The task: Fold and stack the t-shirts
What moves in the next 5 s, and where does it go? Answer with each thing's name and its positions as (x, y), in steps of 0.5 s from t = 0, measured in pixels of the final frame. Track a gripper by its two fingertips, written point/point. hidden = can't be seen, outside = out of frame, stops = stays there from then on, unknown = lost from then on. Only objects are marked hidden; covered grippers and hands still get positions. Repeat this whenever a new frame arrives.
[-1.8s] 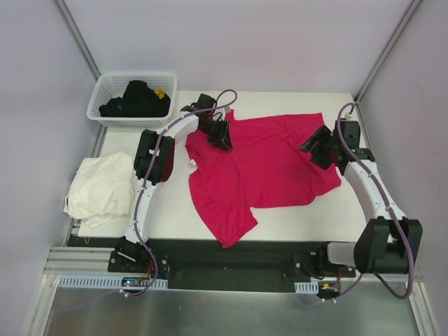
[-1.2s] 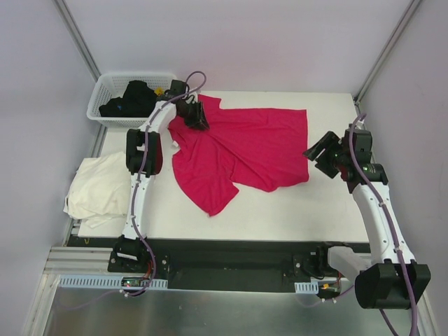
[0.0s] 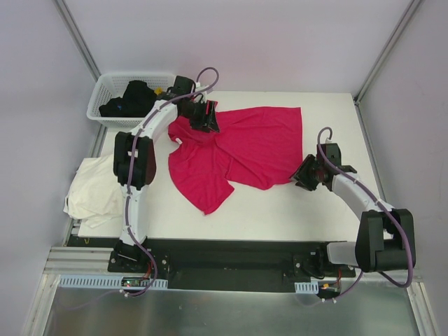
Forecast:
red t-shirt: (231, 147) (231, 147) (231, 147) (231, 147) (231, 147) (231, 147) (232, 150) (232, 156) (231, 160) stops
robot's left gripper: (211, 131)/(220, 131) (223, 155)/(231, 156) (209, 170)/(218, 171) (212, 192)/(219, 193) (211, 195)/(219, 197) (212, 190)/(219, 192) (212, 197)/(220, 199) (212, 212)/(219, 214) (209, 219)/(216, 221) (203, 220)/(211, 222) (204, 197)/(212, 200)
robot's right gripper: (290, 178)/(296, 183) (286, 174)/(292, 179) (285, 179)/(291, 183) (285, 176)/(292, 181) (287, 158)/(294, 164) (289, 152)/(295, 158) (294, 146)/(300, 153) (294, 148)/(300, 155) (295, 167)/(302, 174) (300, 179)/(305, 184) (299, 187)/(304, 192)

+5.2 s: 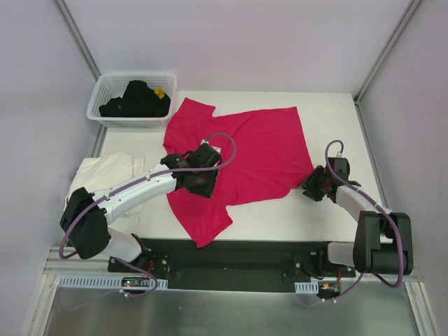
robot's right gripper: (298, 186)/(304, 192) (298, 180)/(304, 185) (300, 180)/(300, 180) (296, 172)/(296, 172) (280, 163)/(280, 163) (268, 157)/(272, 160) (279, 147)/(283, 150) (291, 152)/(294, 155) (288, 155)/(291, 158) (285, 157)/(289, 160) (285, 160)/(286, 161)

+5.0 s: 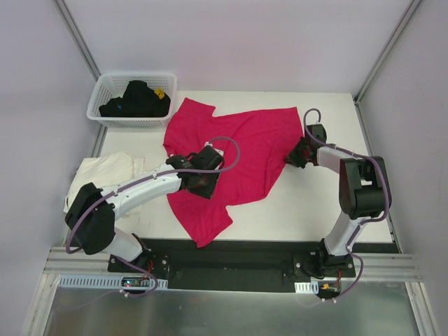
robot's left gripper: (202, 193)/(209, 196) (202, 193)/(210, 196) (202, 192)/(210, 195) (204, 191)/(211, 194) (204, 191)/(211, 195) (201, 194)/(209, 196) (199, 193)/(206, 196) (198, 198)/(206, 201) (192, 225)/(201, 229) (190, 230)/(201, 238) (195, 233)/(204, 239)
robot's right gripper: (285, 160)/(286, 161) (285, 160)/(287, 161) (286, 159)/(288, 161) (288, 158)/(290, 160) (289, 159)/(289, 159) (295, 157)/(295, 157) (309, 167)/(309, 167) (312, 176)/(312, 176) (308, 176)/(308, 176) stops

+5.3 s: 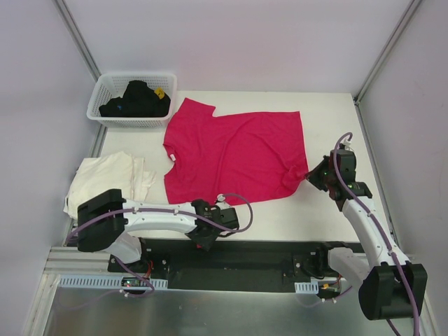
red t-shirt: (230, 162) (230, 162) (230, 162) (230, 162) (231, 161) (232, 160) (233, 158) (234, 153) (235, 148) stops
robot's left gripper: (194, 238)/(202, 244) (196, 236)/(203, 242) (198, 236)/(204, 242) (199, 238)/(203, 242) (199, 239)/(200, 240) (202, 227)/(203, 228) (191, 197)/(192, 197) (172, 173)/(172, 174) (160, 164)/(161, 165) (161, 151)/(162, 151) (167, 147)/(167, 147)
robot's right gripper: (307, 176)/(307, 176) (307, 175)/(307, 175) (308, 177)/(308, 177) (309, 177)/(309, 177) (309, 178)/(309, 178) (309, 178)/(309, 178) (310, 178)/(310, 178) (313, 181)/(313, 181) (314, 184)/(314, 184) (316, 176)/(316, 176) (318, 167)/(318, 167)

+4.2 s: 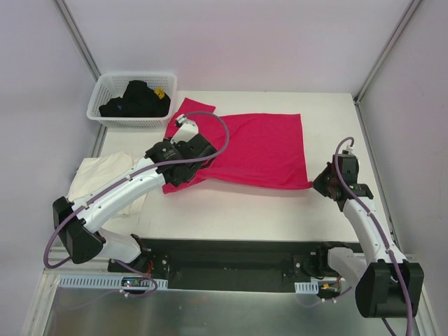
robot's left gripper: (159, 158)/(159, 158) (167, 149)/(167, 149) (168, 143)/(168, 143) (167, 139)/(168, 139) (171, 142)/(171, 142) (171, 139)/(171, 139) (172, 140)/(172, 140) (175, 142)/(176, 142) (169, 133)/(187, 141) (175, 147)/(200, 154) (179, 185)/(202, 191)
robot's right gripper: (313, 184)/(313, 184) (316, 171)/(316, 171) (317, 166)/(317, 166) (313, 160)/(313, 160) (309, 154)/(309, 154) (307, 150)/(307, 150) (304, 149)/(304, 149) (302, 148)/(304, 150) (303, 142)/(312, 151) (307, 155)/(315, 164) (297, 167)/(306, 176)

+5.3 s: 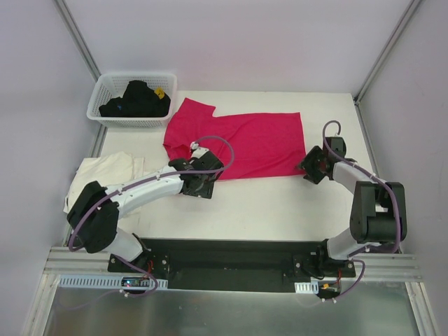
red t-shirt: (234, 146) (234, 146) (235, 146) (245, 149) (251, 152) stops
robot's left gripper: (178, 187)/(202, 192) (181, 172)/(205, 178) (175, 171)/(198, 178) (170, 171)/(194, 178) (170, 171)/(194, 178) (165, 192)/(189, 195) (179, 187)/(200, 188) (190, 187)/(203, 187) (186, 196)/(199, 194) (188, 195)/(199, 194) (196, 185)/(200, 185)
robot's right gripper: (296, 168)/(305, 176) (298, 168)/(303, 173) (307, 172)/(308, 173) (326, 173)/(328, 175) (327, 170)/(334, 178) (320, 160)/(326, 168) (316, 157)/(322, 165) (316, 157)/(322, 165) (317, 156)/(322, 164) (317, 156)/(322, 164) (321, 157)/(326, 165)

